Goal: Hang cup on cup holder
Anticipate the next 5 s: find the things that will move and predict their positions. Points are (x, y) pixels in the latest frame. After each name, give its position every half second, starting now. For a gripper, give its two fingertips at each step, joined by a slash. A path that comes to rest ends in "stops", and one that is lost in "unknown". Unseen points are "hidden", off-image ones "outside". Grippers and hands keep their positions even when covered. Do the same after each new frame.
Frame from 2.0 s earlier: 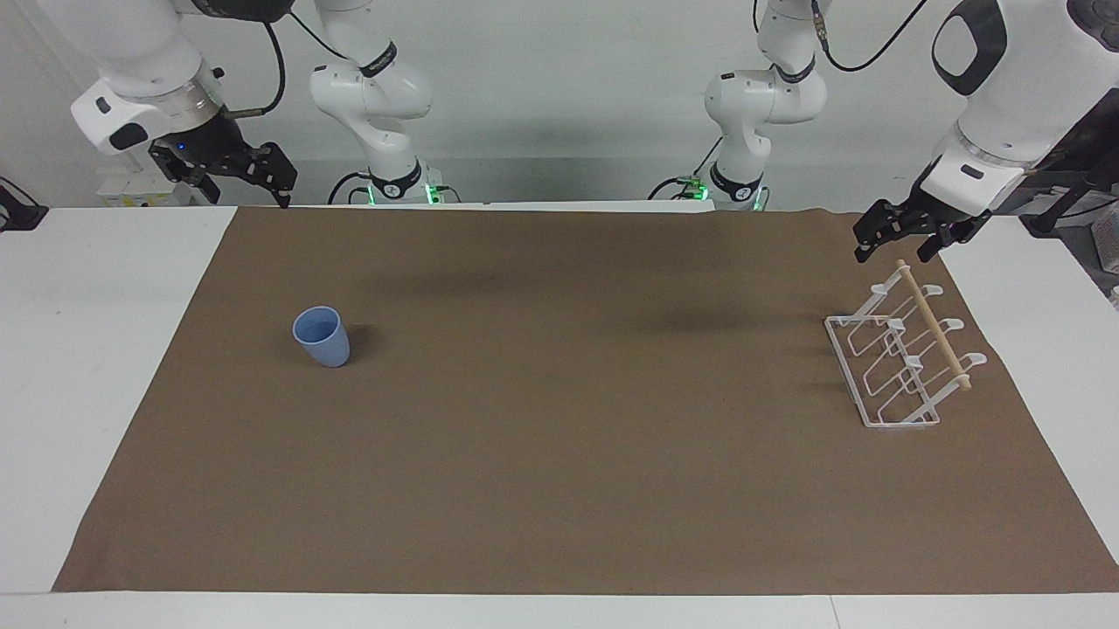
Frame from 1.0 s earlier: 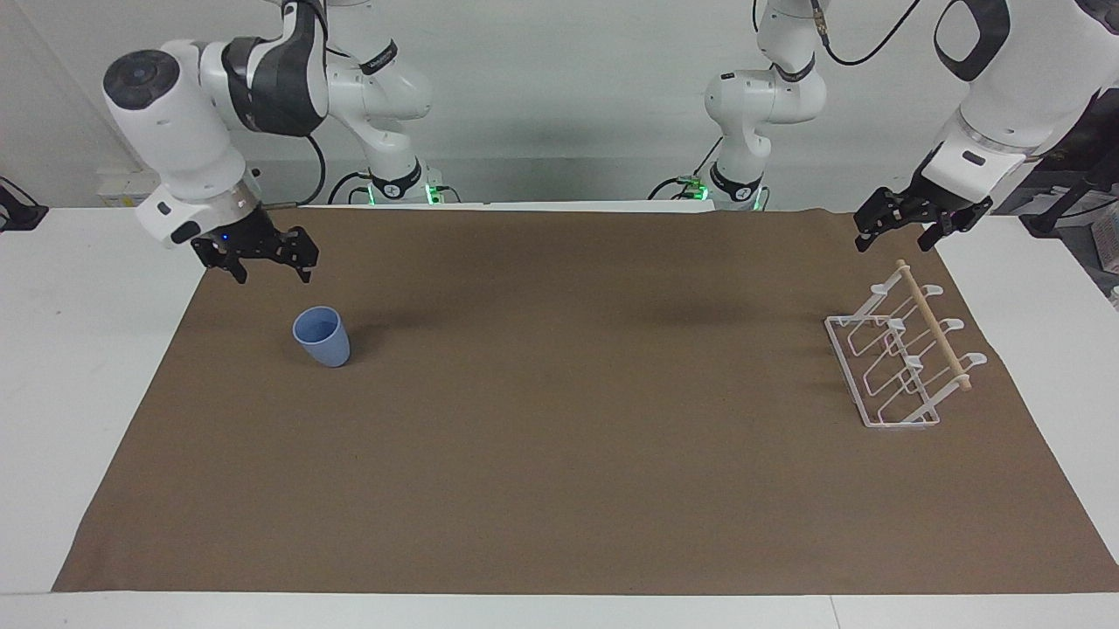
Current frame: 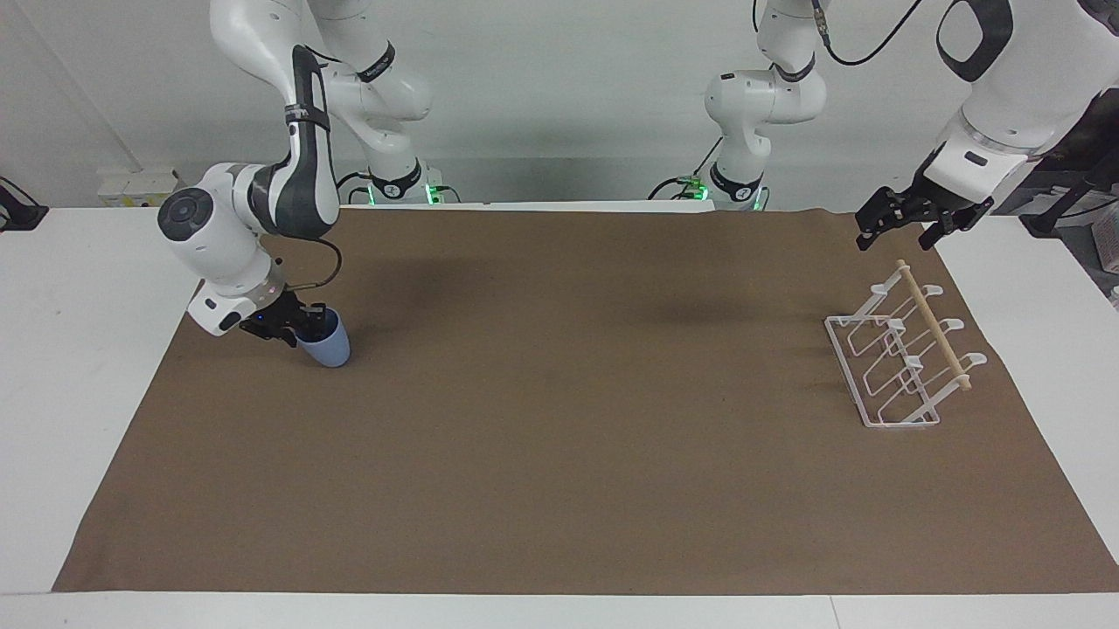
blue cup: (322, 335) (339, 311) (403, 280) (535, 267) (593, 269) (598, 269) (598, 269) (598, 269) (597, 269) (593, 269) (604, 272)
robot's left gripper: (865, 245)/(923, 243) (867, 245)/(925, 243) (864, 243)/(922, 242) (864, 241)/(919, 235) (754, 275)/(778, 248) (682, 290)/(686, 252) (638, 296)/(635, 254) (622, 299)/(614, 257) (599, 301)/(590, 260) (588, 301)/(581, 267) (595, 306)/(587, 271)
robot's right gripper: (293, 340)/(316, 337) (302, 329)/(305, 329) (380, 279)/(382, 278) (525, 272)/(527, 272) (582, 271)/(583, 271) (583, 270)/(584, 270) (583, 271)/(584, 270) (583, 271)/(584, 271) (582, 271)/(584, 271) (580, 271)/(582, 271) (542, 276)/(565, 273)

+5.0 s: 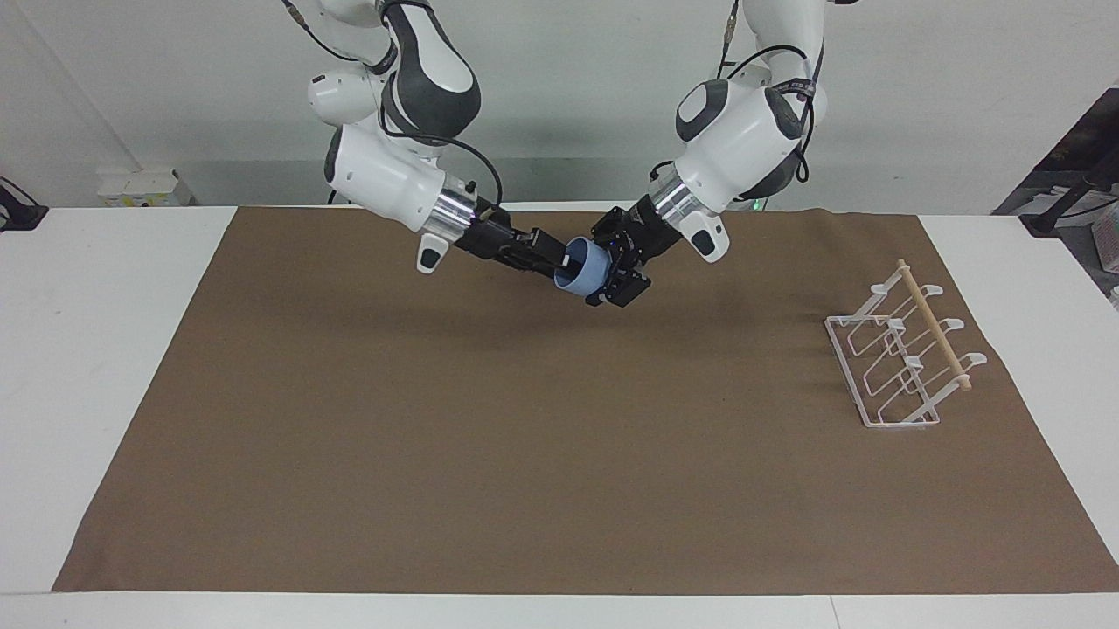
blue cup: (593, 269) (721, 306) (878, 302) (983, 302) (948, 340) (939, 346) (926, 359) (894, 376) stops
robot's left gripper: (592, 304)/(583, 269) (717, 335)/(710, 299) (888, 329)/(878, 291) (991, 334)/(978, 292) (958, 369)/(947, 327) (949, 374)/(939, 333) (934, 387)/(925, 346) (948, 391)/(936, 341) (990, 368)/(980, 309) (926, 334)/(946, 279) (871, 311)/(913, 277)
robot's right gripper: (553, 274)/(574, 271) (383, 286)/(425, 286) (247, 202)/(308, 212) (223, 194)/(286, 202) stops

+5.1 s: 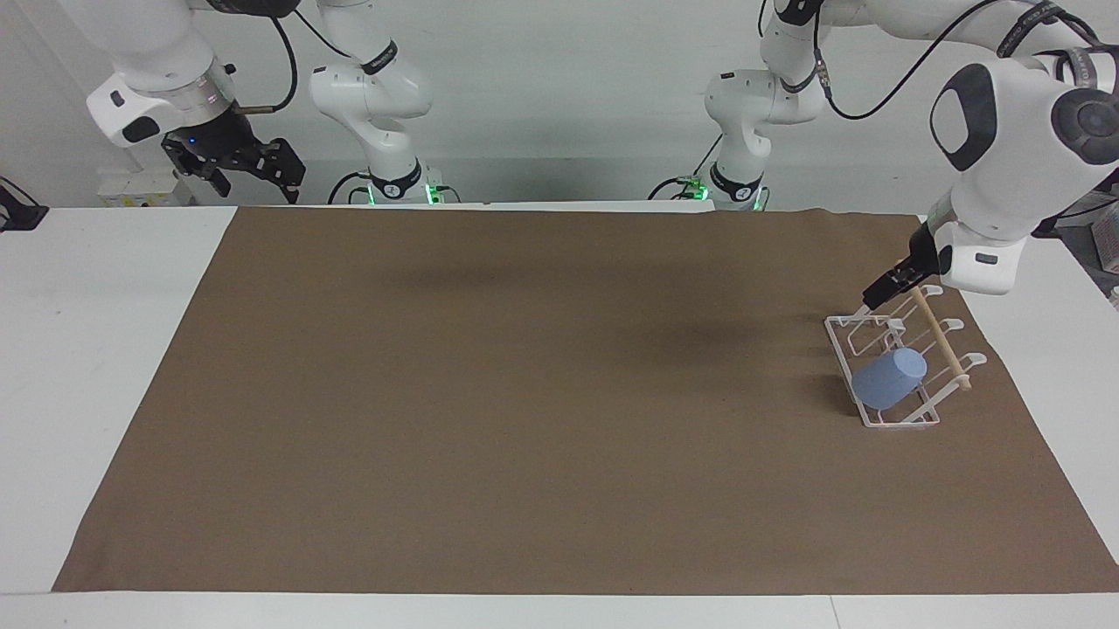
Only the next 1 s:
robot's left gripper: (873, 302)/(919, 274) (892, 264)/(952, 256) (896, 266)/(960, 263)

